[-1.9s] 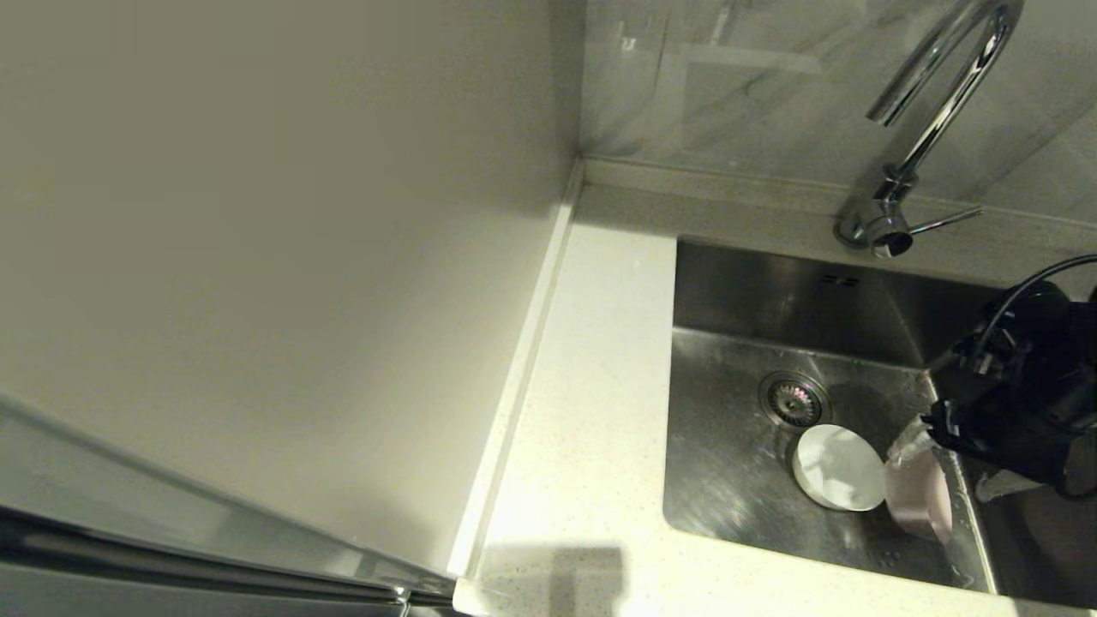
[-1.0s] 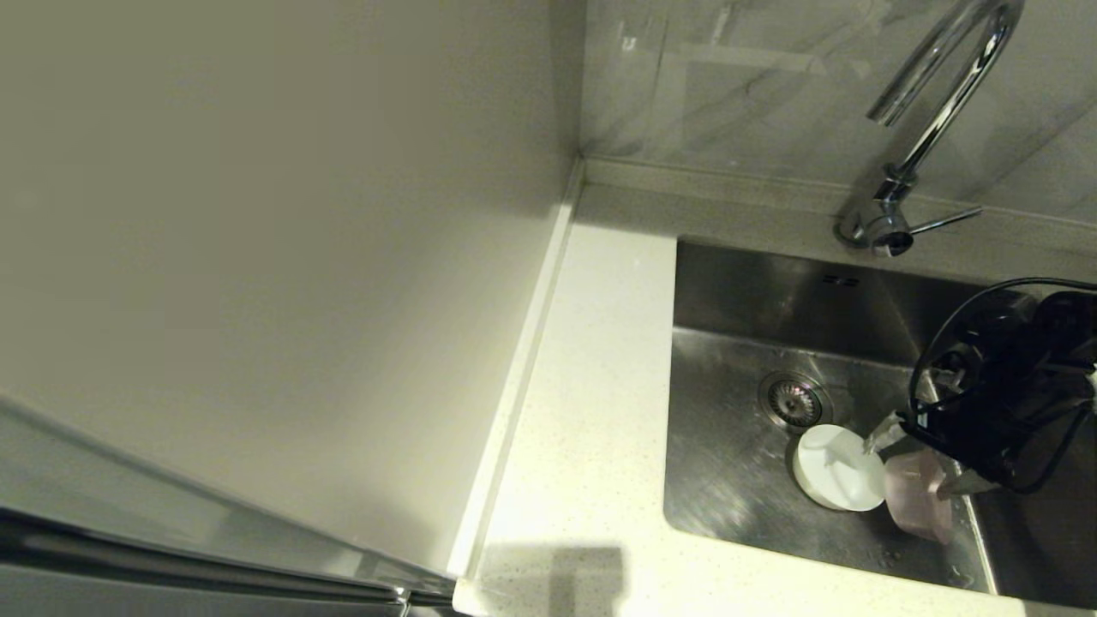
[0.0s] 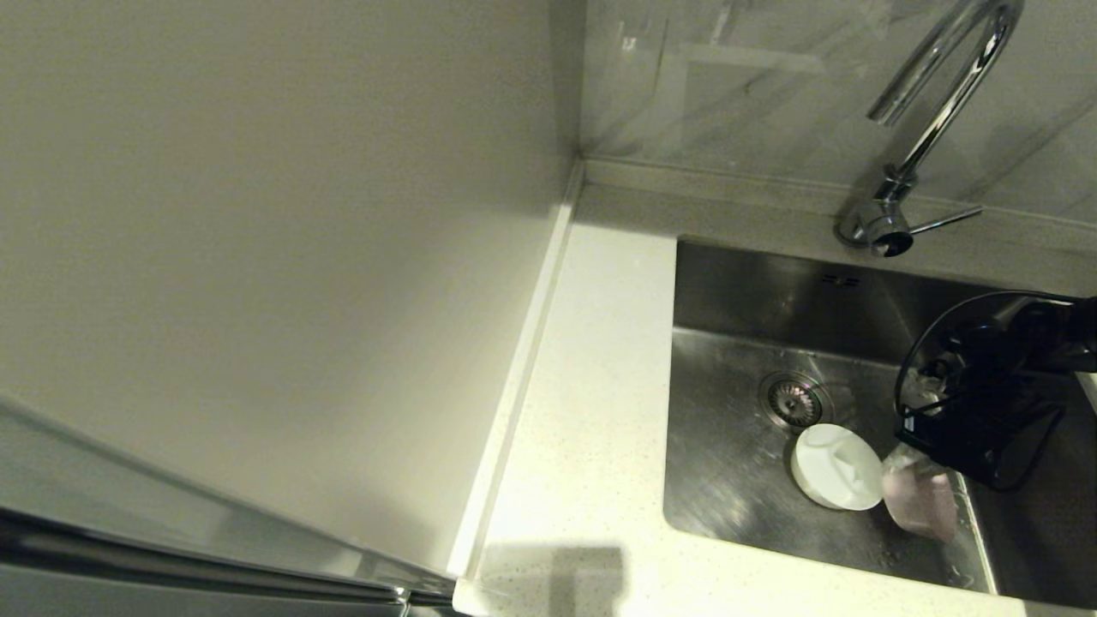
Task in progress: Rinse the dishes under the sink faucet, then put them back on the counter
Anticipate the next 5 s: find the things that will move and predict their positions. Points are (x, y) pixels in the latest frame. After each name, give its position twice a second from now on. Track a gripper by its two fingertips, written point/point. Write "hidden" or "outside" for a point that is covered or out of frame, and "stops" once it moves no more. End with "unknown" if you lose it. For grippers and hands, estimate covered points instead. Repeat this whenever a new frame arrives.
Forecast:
pink bowl: (919, 492) (952, 491) (926, 403) (935, 309) (988, 262) (995, 300) hidden hidden hidden hidden hidden
robot's right gripper: (887, 474)/(901, 481) (909, 476)/(911, 477) (901, 390)/(903, 391) (953, 182)/(953, 185) (979, 221)/(978, 224) (973, 237)/(973, 240) outside outside outside outside outside

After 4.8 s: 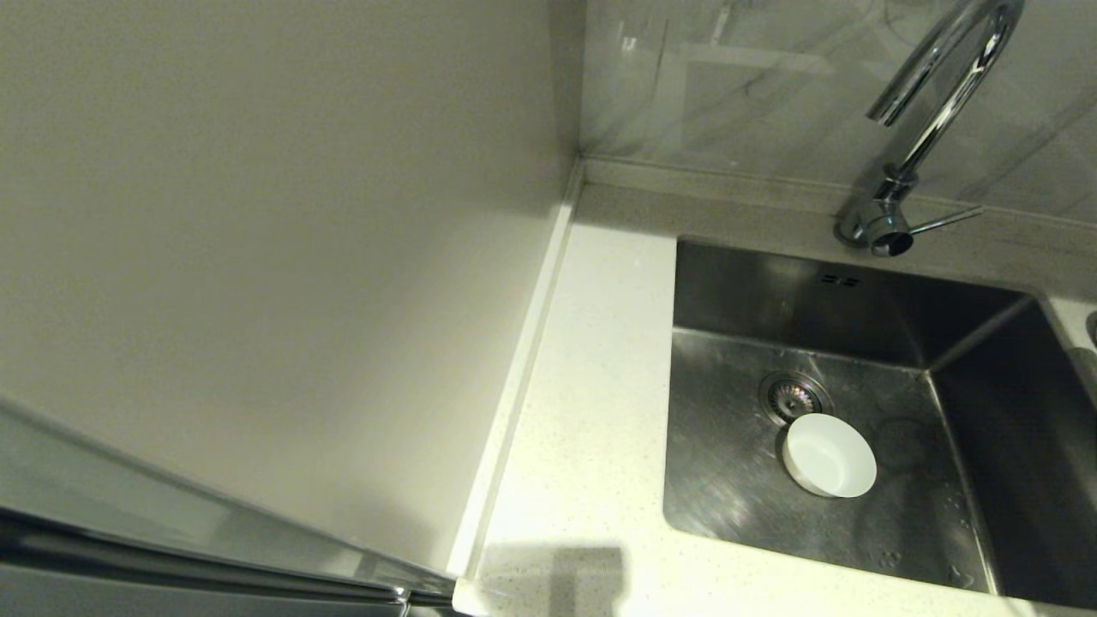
white bowl: (830, 456) (830, 456) (830, 456) (830, 456) (830, 456) (830, 456) (830, 456) (830, 456) (842, 458) (860, 411) (877, 331)
robot's right gripper: outside (1075, 370)/outside (879, 382)/(970, 389) (809, 437)/(891, 443) (779, 456)/(854, 461) (768, 453)/(840, 453) (765, 454)/(834, 455) (773, 454)/(819, 455) (801, 458)/(803, 458) (828, 416)/(830, 416) (890, 319)/(892, 320)

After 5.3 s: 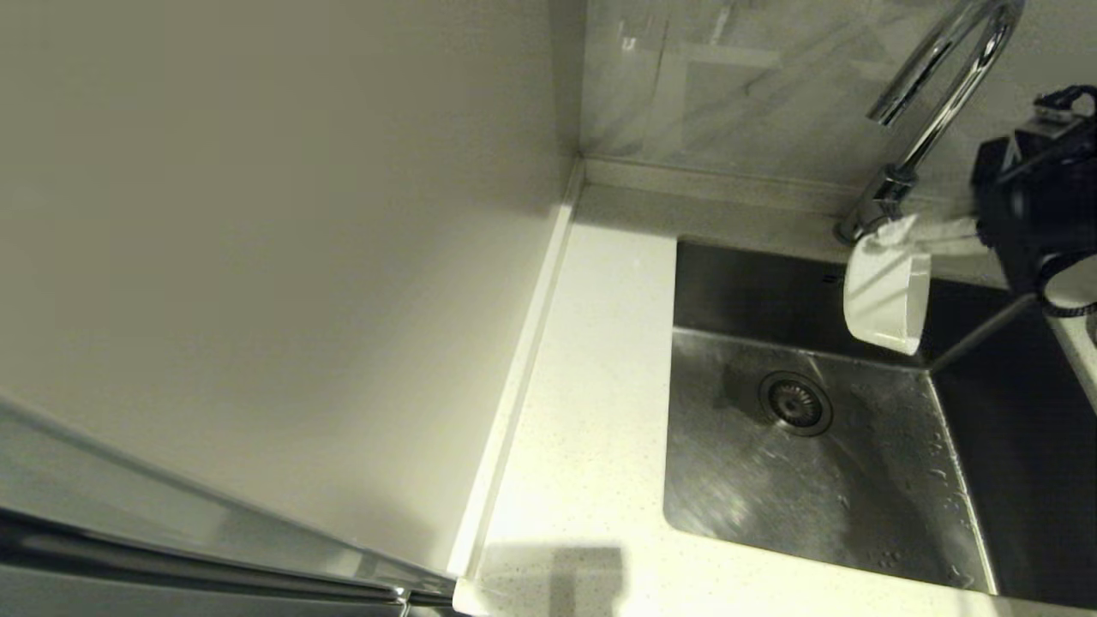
white bowl: (886, 288) (972, 154) hidden hidden hidden hidden hidden hidden hidden hidden hidden
robot's right gripper: (881, 247)/(882, 249) (976, 102)/(975, 105) (1004, 150)/(1004, 153) (1085, 274)/(1086, 275) outside outside outside outside outside outside outside

